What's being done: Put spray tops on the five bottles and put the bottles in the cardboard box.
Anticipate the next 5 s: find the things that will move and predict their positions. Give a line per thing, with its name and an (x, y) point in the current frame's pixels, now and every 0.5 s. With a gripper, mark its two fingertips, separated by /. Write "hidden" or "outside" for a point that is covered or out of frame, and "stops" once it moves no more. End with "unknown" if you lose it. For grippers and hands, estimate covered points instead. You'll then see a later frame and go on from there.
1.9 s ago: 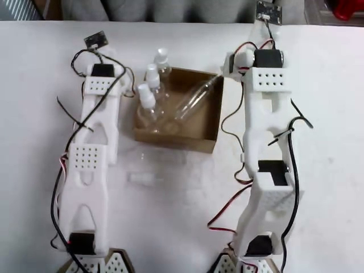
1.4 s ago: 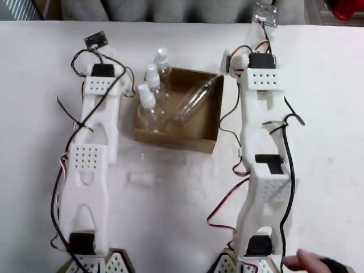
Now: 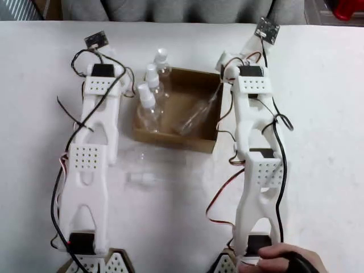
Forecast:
cardboard box: (178, 110) (175, 114) (172, 115) stops
clear bottle with spray top: (202, 110) (198, 117) (195, 118) (192, 119) (188, 118) (181, 117) (178, 116) (174, 115) (172, 114) (169, 112) (168, 111)
clear bottle with spray top: (155, 92) (151, 92) (149, 92) stops
clear bottle with spray top: (150, 110) (142, 109) (138, 108) stops
right gripper: (226, 75)/(237, 81) (225, 79)/(235, 85) (222, 81)/(233, 86) (217, 83)/(228, 87) (206, 86)/(217, 89) (193, 88)/(205, 90) (187, 87)/(199, 89) (181, 87)/(193, 89) (176, 87)/(188, 87) (172, 85)/(185, 85) (168, 81)/(181, 82)

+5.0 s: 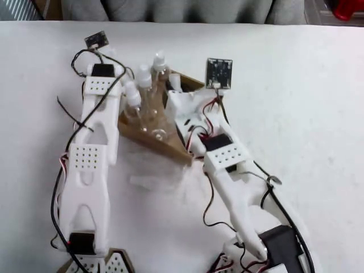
clear bottle with spray top: (168, 111) (171, 110) (173, 111) (173, 111) (171, 117) (173, 115) (176, 113) stops
right gripper: (168, 81)/(181, 82) (166, 75)/(180, 74) (168, 77)/(181, 76) (166, 78)/(179, 76) (156, 89)/(171, 86) (159, 85)/(174, 82) (162, 82)/(177, 79) (163, 79)/(179, 77) stops

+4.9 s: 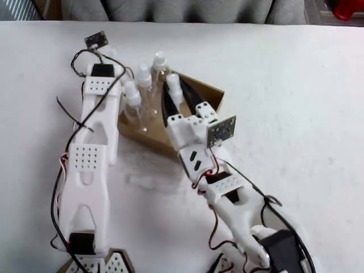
clear bottle with spray top: (178, 113) (179, 113) (178, 124) stops
left gripper: (109, 100)/(118, 98) (109, 100)/(118, 98) (109, 100)/(118, 98) (108, 100)/(116, 98) (106, 100)/(115, 98) (91, 105)/(99, 102) (78, 114)/(86, 111) (72, 130)/(80, 128) (67, 149)/(76, 146) (73, 182)/(81, 179) (78, 198)/(87, 196)
right gripper: (165, 81)/(180, 78) (166, 82)/(181, 78) (167, 82)/(185, 75) (176, 90)/(196, 84) (193, 103)/(214, 100) (224, 139)/(239, 137) (236, 169)/(248, 166) (238, 174)/(250, 172) (240, 173)/(252, 171) (240, 175)/(252, 172) (237, 178)/(248, 173)

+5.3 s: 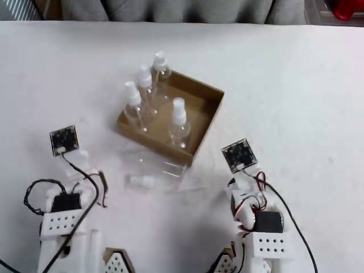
white spray top with tube: (152, 183) (152, 183) (152, 183) (152, 183) hidden hidden hidden hidden hidden (137, 188) (138, 188)
left gripper: (80, 201)/(88, 198) (80, 202)/(88, 199) (76, 202)/(84, 199) (69, 201)/(78, 198) (63, 201)/(71, 197) (57, 201)/(64, 196) (45, 196)/(52, 190) (32, 190)/(38, 184) (24, 187)/(30, 180) stops
right gripper: (233, 180)/(243, 174) (232, 183)/(241, 176) (210, 198)/(216, 189) (174, 221)/(174, 209) (165, 213)/(165, 200) (155, 205)/(155, 192) (136, 193)/(140, 180) (115, 179)/(124, 167) (107, 170)/(117, 160) (125, 167)/(134, 155) (154, 179)/(162, 165)

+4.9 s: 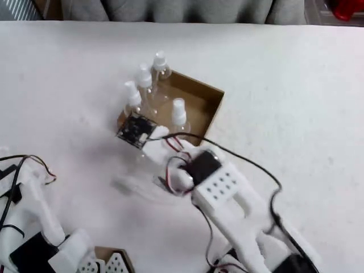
white spray top with tube: (138, 188) (138, 188) (138, 188) (138, 188) (138, 188) (127, 185) (109, 180) (92, 175) (65, 171) (49, 170) (47, 169)
left gripper: (24, 187)/(30, 180) (28, 187)/(36, 180) (32, 187)/(42, 180) (62, 185)/(73, 181) (99, 183)/(109, 182) (103, 180)/(113, 179) (85, 176)/(93, 174) (67, 172)/(74, 169) (42, 169)/(49, 164) (29, 168)/(35, 162) (27, 167)/(33, 161)
right gripper: (155, 180)/(162, 165) (153, 176)/(160, 161) (151, 173)/(157, 156) (159, 174)/(165, 157) (169, 176)/(176, 159) (173, 177)/(179, 161) (172, 179)/(178, 162) (172, 181)/(177, 163) (155, 182)/(160, 165) (141, 180)/(145, 163) (132, 169)/(137, 151)

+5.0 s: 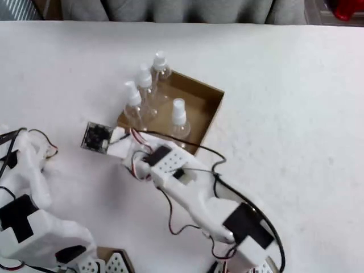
clear bottle with spray top: (179, 125) (179, 125) (180, 120) (190, 119) (197, 118) stops
clear bottle with spray top: (135, 108) (135, 108) (135, 108) (142, 108) (147, 108) stops
clear bottle without top: hidden hidden (169, 165) (177, 164) (183, 166) (186, 170) (189, 175) (189, 174) (189, 173) (191, 171) (194, 171)
right gripper: (132, 169)/(137, 151) (121, 156)/(126, 139) (126, 154)/(129, 136) (143, 157)/(142, 140) (166, 153)/(166, 137) (198, 138)/(205, 124) (230, 124)/(243, 111) (245, 107)/(262, 101) (252, 90)/(272, 94) (237, 92)/(258, 103) (232, 95)/(252, 107)

